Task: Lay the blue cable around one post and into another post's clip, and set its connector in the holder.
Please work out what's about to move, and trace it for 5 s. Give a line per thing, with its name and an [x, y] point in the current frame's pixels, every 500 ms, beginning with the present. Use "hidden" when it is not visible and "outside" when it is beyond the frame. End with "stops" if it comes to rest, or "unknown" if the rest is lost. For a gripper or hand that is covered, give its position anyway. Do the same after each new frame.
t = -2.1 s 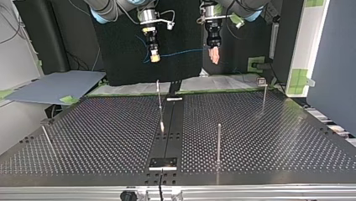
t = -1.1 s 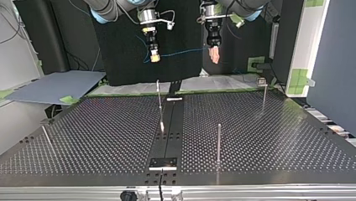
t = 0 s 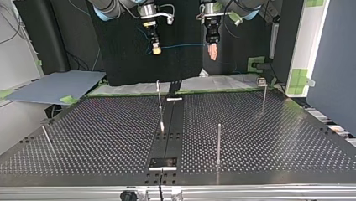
blue cable: [179, 46] [179, 43] [179, 47] [179, 57] [180, 71] [186, 87] [193, 103] [199, 119] [204, 135] [199, 137] [199, 137]
robot's left gripper: [213, 50] [213, 50] [206, 46] [206, 52] [211, 68] [224, 89] [242, 114] [253, 137] [257, 150] [245, 143] [241, 137]
robot's right gripper: [156, 50] [156, 47] [159, 53] [157, 65] [150, 79] [135, 90] [145, 105] [145, 120] [146, 134] [139, 137] [136, 126]

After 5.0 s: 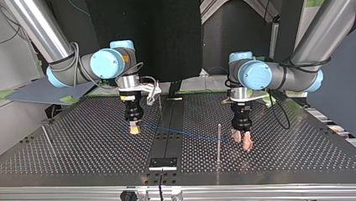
blue cable: [199, 137] [193, 134] [187, 130] [187, 125] [187, 119] [186, 113] [184, 113] [182, 114] [180, 114] [182, 113] [184, 112]
robot's left gripper: [241, 137] [235, 133] [233, 132] [233, 132] [231, 131] stops
robot's right gripper: [136, 126] [133, 116] [125, 105] [121, 87] [129, 68] [128, 59] [127, 65] [117, 62] [110, 65] [117, 59] [122, 59]

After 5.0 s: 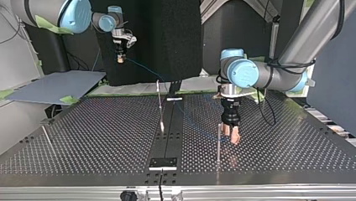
blue cable: [184, 112] [189, 103] [192, 96] [186, 102] [178, 110] [176, 112] [178, 110] [182, 106] [188, 100] [192, 99] [194, 99]
robot's right gripper: [122, 59] [121, 67] [115, 73] [108, 71] [97, 69] [100, 65] [103, 62] [110, 64] [108, 70] [108, 72] [112, 75]

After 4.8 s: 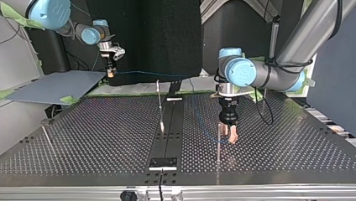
robot's left gripper: [228, 130] [228, 130] [223, 129] [229, 128] [229, 126] [231, 127] [235, 126] [237, 126] [237, 126] [247, 122] [245, 132]

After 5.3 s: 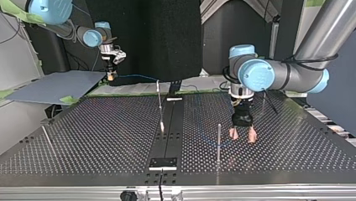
robot's left gripper: [242, 132] [243, 127] [243, 125] [248, 127] [247, 131] [240, 135] [231, 134] [223, 132] [227, 133] [231, 127] [236, 125]
robot's right gripper: [112, 77] [112, 76] [113, 76] [115, 76] [118, 76] [118, 77] [119, 77] stops

